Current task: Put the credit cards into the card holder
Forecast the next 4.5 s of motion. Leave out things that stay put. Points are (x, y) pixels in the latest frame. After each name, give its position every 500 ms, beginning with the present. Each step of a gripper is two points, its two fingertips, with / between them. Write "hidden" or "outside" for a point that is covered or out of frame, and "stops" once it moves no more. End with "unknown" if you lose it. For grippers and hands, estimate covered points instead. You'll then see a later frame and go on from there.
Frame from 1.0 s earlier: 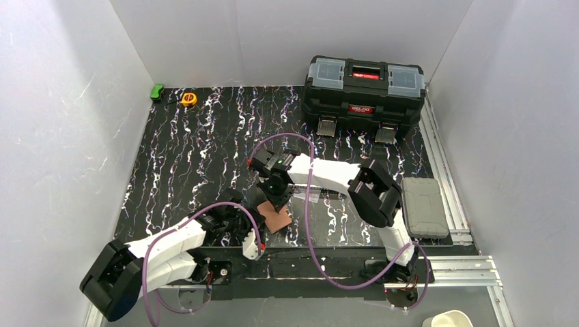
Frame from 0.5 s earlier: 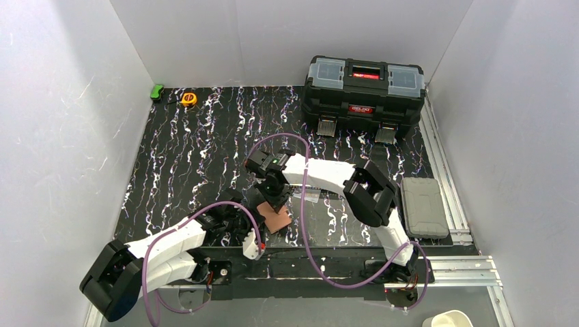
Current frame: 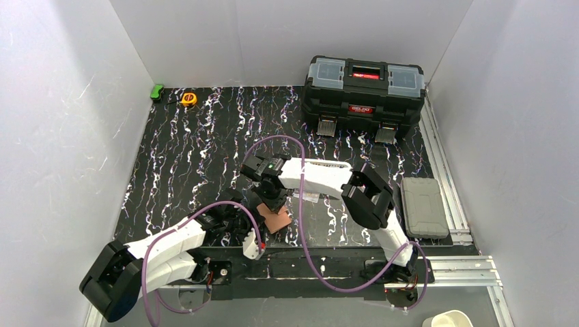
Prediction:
brown leather card holder: (274, 216) (274, 216) (274, 216) (291, 201) (296, 197) stops
left gripper: (264, 221)/(257, 208) (264, 221)/(257, 208) (264, 221)/(257, 208) (273, 215)/(257, 188) (252, 200)/(239, 171) (219, 181)/(216, 156) (217, 177)/(214, 154) (220, 176)/(216, 154) (223, 185)/(221, 163) (226, 193)/(225, 171)
right gripper: (278, 210)/(273, 209) (278, 210)/(273, 209) (274, 213)/(270, 210) (286, 199)/(270, 196) (317, 181)/(320, 180) (353, 163)/(385, 164) (374, 148)/(410, 154) (380, 139)/(415, 147) (380, 156)/(415, 163) (381, 175)/(416, 181)

